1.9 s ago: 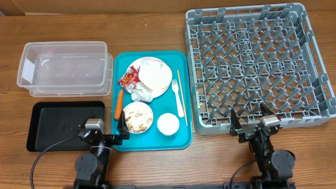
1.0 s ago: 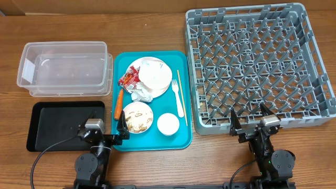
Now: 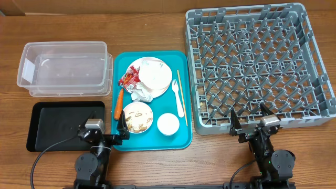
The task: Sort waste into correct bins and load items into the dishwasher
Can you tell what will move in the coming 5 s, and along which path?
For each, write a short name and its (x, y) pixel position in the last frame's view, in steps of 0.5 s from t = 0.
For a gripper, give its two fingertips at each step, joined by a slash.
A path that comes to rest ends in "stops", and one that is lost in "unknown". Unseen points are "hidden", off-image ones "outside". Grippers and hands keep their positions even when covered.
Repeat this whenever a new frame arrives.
robot's left gripper: (95, 112)/(122, 111) (98, 113)/(126, 115) (84, 105)/(117, 109) (105, 86)/(134, 86) (131, 93)/(153, 90) (132, 94)/(156, 92) (146, 74)/(173, 78) (149, 65)/(176, 70) (148, 66)/(172, 70) (146, 71)/(169, 75) (153, 71)/(160, 72)

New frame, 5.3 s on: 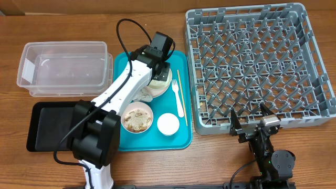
crumpled white napkin: (156, 77) (157, 78) (125, 76) (84, 74) (74, 77) (76, 80) (78, 81) (72, 81) (64, 82) stops
robot's left gripper: (154, 71)/(156, 71) (153, 67)/(153, 67) (140, 47)/(140, 47) (77, 57)/(77, 57) (61, 64)/(61, 64) (71, 71)/(71, 71) (77, 70)/(77, 70) (68, 77)/(81, 70) (58, 57)/(78, 47) (95, 62)/(123, 54) (132, 69)/(159, 68)

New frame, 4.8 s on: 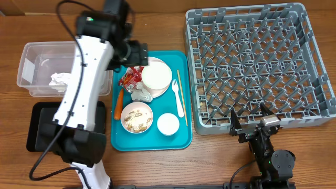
robot's left gripper: (120, 67)/(146, 63) (142, 72)/(169, 73) (146, 78)/(172, 79) (144, 77)/(168, 77) (133, 89)/(157, 93) (135, 88)/(156, 93) (135, 90)/(156, 95) (136, 90)/(155, 95) (135, 94)/(153, 99) (143, 96)/(143, 96) (140, 98)/(140, 98)

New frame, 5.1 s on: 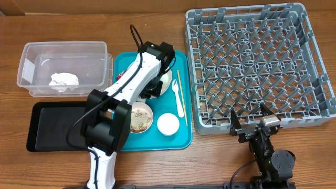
crumpled white napkin: (137, 93) hidden hidden hidden hidden hidden (74, 64) (89, 70) (96, 72) stops
robot's left gripper: (140, 96)/(140, 96) (139, 89)/(139, 89) (117, 65)/(117, 65) (69, 67)/(69, 67) (65, 66)/(65, 66) (72, 65)/(72, 65) (78, 63)/(81, 62) (72, 69)/(93, 60) (93, 58)/(116, 52) (124, 65)/(132, 65) (121, 66)/(133, 67)

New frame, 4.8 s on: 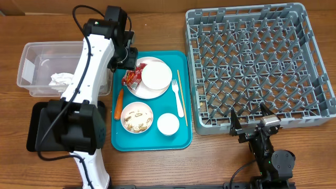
red snack wrapper: (134, 76) (134, 76) (134, 76) (134, 76) (134, 76) (133, 76) (128, 55) (89, 47) (79, 69) (81, 72) (82, 72)
robot's left gripper: (122, 67)/(134, 67) (122, 70)/(133, 71) (122, 72)/(133, 73) (123, 75)/(134, 76) (124, 79)/(134, 80) (126, 83)/(126, 83) (120, 59)/(121, 59) (84, 57)/(84, 57) (73, 76)/(73, 76) (60, 76)/(74, 69) (79, 62)/(93, 55)

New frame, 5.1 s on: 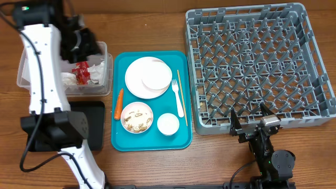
robot's left gripper: (92, 58)/(105, 53) (150, 65)/(164, 67) (162, 82)/(177, 86) (161, 89)/(175, 93) (154, 86)/(179, 96) (137, 89)/(159, 95) (132, 83)/(162, 85) (138, 102)/(165, 103) (144, 104)/(160, 104) (143, 105)/(153, 104) (144, 113)/(155, 114)

